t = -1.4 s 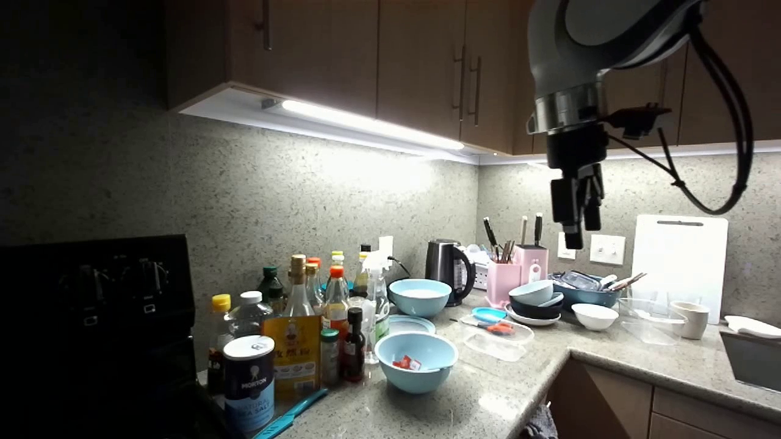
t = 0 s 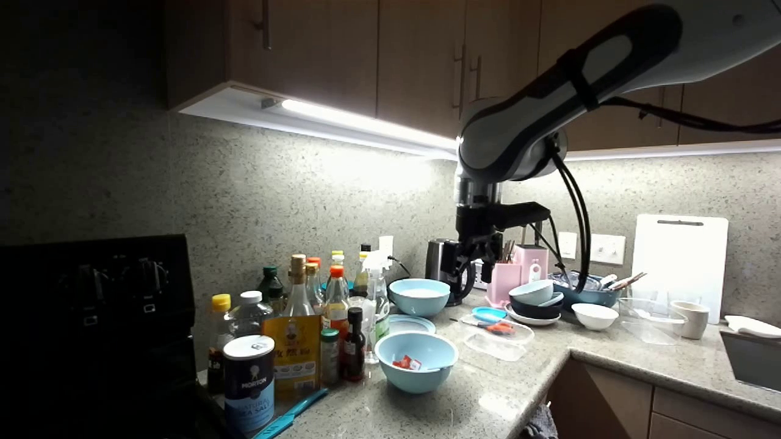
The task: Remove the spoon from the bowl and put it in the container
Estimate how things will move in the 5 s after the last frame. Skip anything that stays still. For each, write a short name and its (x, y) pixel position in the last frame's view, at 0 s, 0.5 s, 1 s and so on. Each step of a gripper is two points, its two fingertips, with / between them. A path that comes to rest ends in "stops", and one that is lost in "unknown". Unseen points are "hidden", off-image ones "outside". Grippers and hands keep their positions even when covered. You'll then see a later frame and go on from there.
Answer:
metal spoon: (430, 370) (430, 370) (430, 370) (430, 370) (430, 370) (430, 370) (430, 371) (433, 371) (427, 359) (422, 340) (436, 336)
light blue bowl with red food pieces: (415, 362) (415, 362) (415, 362) (415, 362) (415, 362) (415, 362) (417, 361) (428, 354) (431, 351) (422, 349) (429, 351)
gripper: (485, 283)/(456, 293) (483, 288)/(454, 298) (471, 317)/(444, 332) (468, 327)/(441, 343) (459, 363)/(433, 386) (456, 352)/(429, 372) (460, 360)/(433, 379) (452, 372)/(433, 386) (437, 370)/(432, 373) (426, 346)/(423, 347) (433, 329)/(431, 330)

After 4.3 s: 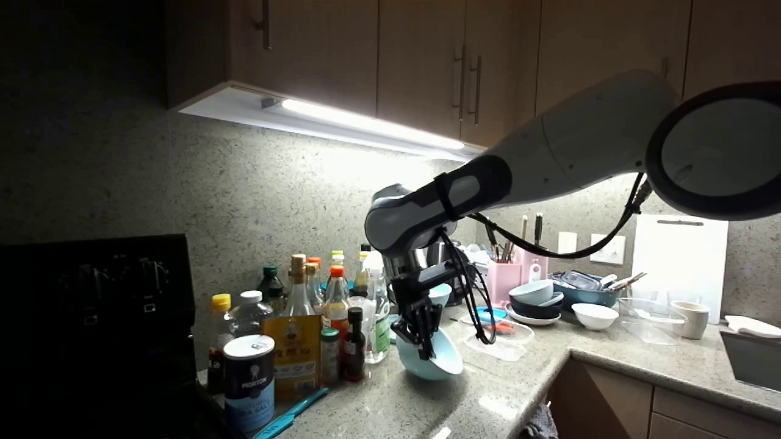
metal spoon: (421, 349) (427, 335) (446, 337) (460, 350) (453, 362) stops
light blue bowl with red food pieces: (428, 350) (421, 349) (438, 355) (444, 367) (438, 374) stops
gripper: (429, 356)/(426, 358) (427, 336)/(424, 337) (450, 332)/(449, 333) (478, 349)/(476, 350) (481, 356)/(468, 368) (477, 346)/(457, 363) (483, 335)/(456, 359) (489, 327)/(465, 349) (472, 340)/(437, 356) (471, 338)/(435, 352) (464, 341)/(426, 346)

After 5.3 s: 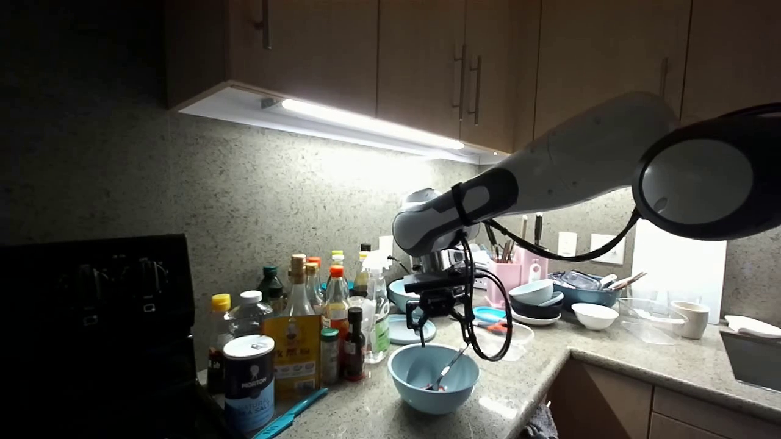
gripper: (464, 341)/(426, 346) (463, 341)/(426, 345) (457, 335)/(420, 337) (468, 348)/(429, 349) (470, 351)/(434, 345) (497, 369)/(464, 354) (505, 353)/(471, 337) (498, 345)/(464, 329) (491, 365)/(460, 351) (478, 362)/(463, 355) (462, 345)/(461, 344)

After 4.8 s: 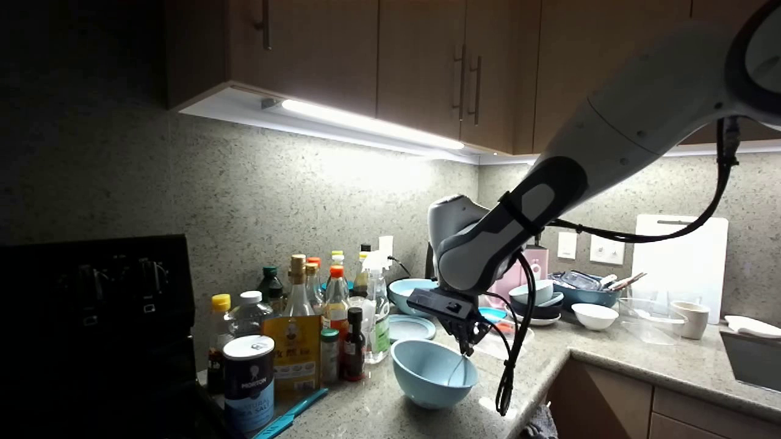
metal spoon: (456, 368) (445, 363) (441, 364) (441, 365) (441, 365) (441, 365) (441, 365) (435, 363) (437, 357) (442, 346) (451, 327)
gripper: (470, 354)/(465, 352) (457, 338)/(454, 337) (461, 338)/(455, 335) (469, 343)/(446, 333) (475, 343)/(441, 329) (469, 352)/(441, 341) (457, 352)/(446, 347) (455, 344)/(450, 341) (465, 334)/(460, 331) (478, 322)/(474, 318) (482, 312)/(478, 307)

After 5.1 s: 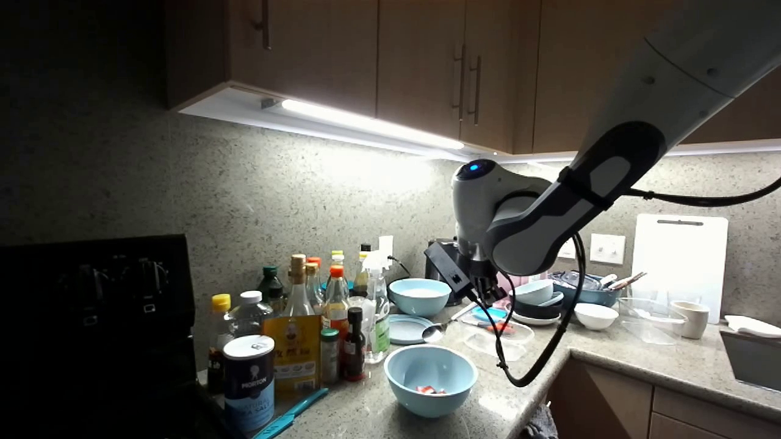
metal spoon: (454, 320) (485, 326) (487, 327) (494, 304) (495, 295) (496, 299) (499, 307) (500, 319) (500, 327) (500, 331) (500, 334)
gripper: (488, 307)/(484, 302) (528, 319)/(526, 314) (530, 321)/(527, 316) (530, 296)/(529, 291) (525, 298)/(524, 294) (525, 300)/(525, 296) (534, 306)/(535, 303) (538, 316)/(539, 313) (535, 324)/(537, 322) (536, 327)/(538, 325) (533, 324)/(538, 317)

